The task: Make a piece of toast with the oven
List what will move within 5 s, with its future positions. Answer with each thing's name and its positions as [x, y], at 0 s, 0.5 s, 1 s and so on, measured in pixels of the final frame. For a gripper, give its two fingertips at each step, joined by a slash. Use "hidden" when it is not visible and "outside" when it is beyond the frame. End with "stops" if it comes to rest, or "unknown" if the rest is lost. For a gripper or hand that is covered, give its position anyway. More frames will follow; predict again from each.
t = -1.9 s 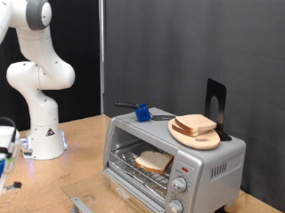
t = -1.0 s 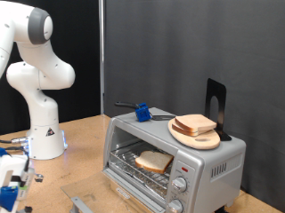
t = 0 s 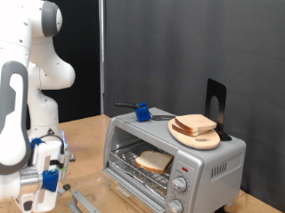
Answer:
glass oven door with handle: [109, 197] [113, 183] [121, 173] [131, 163] [138, 159] stops
gripper: [69, 187]/[74, 162] [76, 161]/[75, 135] [91, 142]/[86, 115] [106, 124]/[100, 97] [111, 118]/[107, 93] [88, 124]/[86, 98] [91, 109]/[86, 83] [88, 101]/[86, 73] [93, 112]/[91, 81] [99, 131]/[102, 99] [109, 148]/[113, 113]

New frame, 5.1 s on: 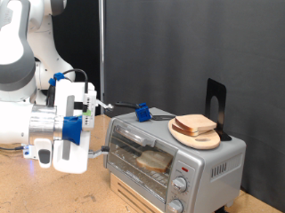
gripper: [109, 148]/[113, 113] [97, 150]/[103, 117] [105, 162]/[112, 128] [115, 191]/[123, 155] [120, 206]/[129, 170] outside/[147, 199] outside/[146, 209] outside/[152, 206] outside/[164, 206] outside/[172, 202] outside/[175, 198]

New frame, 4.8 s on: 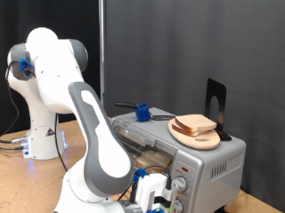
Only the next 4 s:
gripper: outside/[175, 199] outside/[175, 200] outside/[174, 206] [173, 211]/[174, 208] [174, 211]/[174, 207] [174, 210]/[174, 206] [174, 210]/[173, 206] outside/[170, 203] outside/[146, 184]

